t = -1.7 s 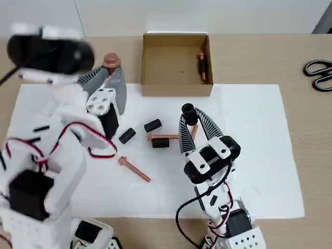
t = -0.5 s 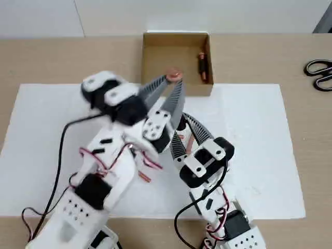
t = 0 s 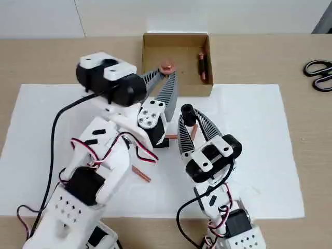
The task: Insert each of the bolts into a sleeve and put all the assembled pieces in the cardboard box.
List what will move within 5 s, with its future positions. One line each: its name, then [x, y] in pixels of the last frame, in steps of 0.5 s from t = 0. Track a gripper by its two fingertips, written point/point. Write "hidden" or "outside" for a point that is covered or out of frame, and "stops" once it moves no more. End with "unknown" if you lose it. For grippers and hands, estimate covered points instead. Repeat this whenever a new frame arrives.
copper bolt: [167, 74] [172, 75] [177, 76] [182, 80] [190, 79] [192, 82] [191, 95] [189, 110] [190, 116] [206, 112] hidden
black sleeve: [189, 115] [189, 114] [190, 113] [190, 113] [190, 113] [190, 113] [190, 113] [190, 114] [190, 119] [207, 116] hidden
left gripper: [161, 70]/[175, 72] [166, 72]/[180, 74] [171, 73]/[185, 76] [176, 76]/[191, 79] [184, 75]/[198, 78] [186, 79]/[199, 83] [182, 90]/[199, 96] [168, 96]/[203, 108] [123, 81]/[142, 87] [105, 96]/[112, 97] [102, 104]/[105, 104]
right gripper: [182, 115]/[195, 108] [182, 115]/[195, 108] [183, 114]/[196, 107] [183, 114]/[196, 107] [184, 114]/[197, 107] [184, 114]/[197, 107] [183, 114]/[197, 107] [183, 114]/[197, 107] [183, 118]/[196, 112] [200, 116]/[213, 112] [202, 96]/[214, 92]

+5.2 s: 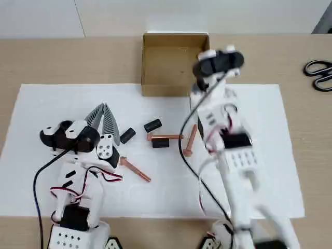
left gripper: [103, 103]/[106, 104] [103, 103]/[106, 104] [103, 103]/[106, 104] [103, 103]/[106, 104] [103, 103]/[106, 104] [103, 103]/[106, 104] [103, 103]/[106, 104] [103, 103]/[106, 104] [105, 108]/[108, 108] stops
right gripper: [198, 83]/[210, 80] [187, 58]/[199, 56] [180, 62]/[191, 60] [175, 66]/[186, 63] [173, 67]/[188, 63] [174, 70]/[190, 66] [153, 89]/[168, 85] [141, 101]/[158, 104] [144, 117]/[157, 125] [146, 118]/[156, 130] [148, 119]/[155, 130]

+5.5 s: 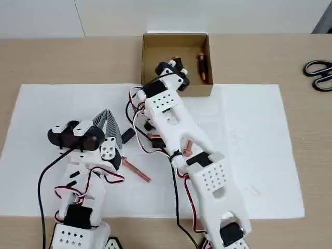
black sleeve: [152, 125] [168, 115] [206, 94] [210, 105] [215, 116] [219, 125] [223, 132] [223, 132] hidden hidden hidden
left gripper: [106, 109]/[109, 109] [105, 107]/[108, 107] [104, 106]/[107, 106] [103, 105]/[106, 105] [101, 104]/[104, 104] [99, 111]/[103, 112] [97, 125]/[102, 125] [106, 144]/[115, 147] [109, 156]/[123, 161] [111, 165]/[122, 164] [120, 172]/[135, 157]
right gripper: [148, 119]/[155, 129] [164, 109]/[172, 119] [203, 89]/[210, 99] [206, 103]/[215, 107] [208, 116]/[221, 116] [212, 125]/[225, 123] [215, 131]/[228, 130] [216, 130]/[229, 130] [214, 135]/[227, 134] stops

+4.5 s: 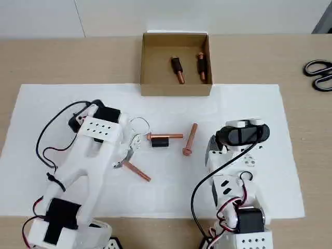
black sleeve: hidden hidden hidden hidden hidden hidden hidden hidden [181, 126] [192, 122] [195, 121]
copper bolt: [134, 169] [134, 169] [134, 169] [134, 169] [134, 169] [132, 169] [134, 140] [146, 106] [160, 72] [187, 51] [187, 71]
left gripper: [111, 165]/[122, 164] [120, 172]/[135, 157] [117, 172]/[131, 157] [117, 172]/[130, 158] [120, 170]/[129, 160] [121, 167]/[128, 162] [124, 139]/[130, 132] [136, 100]/[146, 96] [151, 61]/[165, 60] [181, 47]/[195, 47] [182, 68]/[195, 68]
right gripper: [214, 135]/[227, 134] [214, 135]/[227, 134] [218, 135]/[231, 134] [219, 134]/[232, 134] [220, 134]/[233, 134] [220, 134]/[233, 134] [206, 137]/[218, 135] [191, 133]/[203, 128] [177, 126]/[189, 119] [185, 121]/[197, 115] [187, 120]/[200, 114]

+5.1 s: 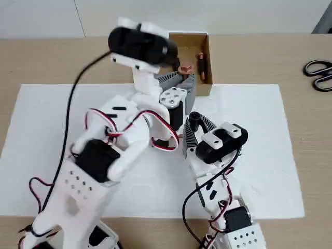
copper bolt: [186, 76] [185, 77] [184, 80] [188, 90] [195, 90] [197, 87] [197, 88] [189, 85] [192, 83] [196, 88] [193, 94]
left gripper: [180, 73]/[193, 74] [179, 74]/[193, 76] [178, 76]/[192, 77] [183, 87]/[196, 88] [189, 88]/[203, 89] [190, 85]/[204, 87] [191, 87]/[204, 89] [182, 82]/[196, 84] [185, 81]/[199, 83] [190, 86]/[204, 88] [188, 92]/[201, 95]

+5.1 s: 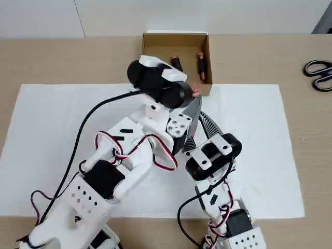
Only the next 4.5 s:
black sleeve: hidden hidden [192, 118] [195, 120] [200, 127] hidden hidden hidden hidden hidden
copper bolt: [193, 95] [192, 106] [192, 114] [195, 118] [199, 118] [197, 93] [196, 68] [192, 53] hidden hidden
left gripper: [188, 93]/[201, 96] [184, 100]/[202, 107] [176, 101]/[200, 110] [150, 84]/[175, 87] [118, 94]/[123, 96] [101, 104]/[106, 105] [85, 114]/[89, 113] [75, 119]/[79, 119] stops
right gripper: [184, 117]/[197, 109] [184, 117]/[197, 109] [185, 117]/[198, 109] [187, 117]/[202, 111] [191, 118]/[205, 114] [191, 94]/[204, 90] [190, 70]/[202, 67] [187, 57]/[199, 54] [183, 62]/[195, 57] [183, 65]/[196, 60]

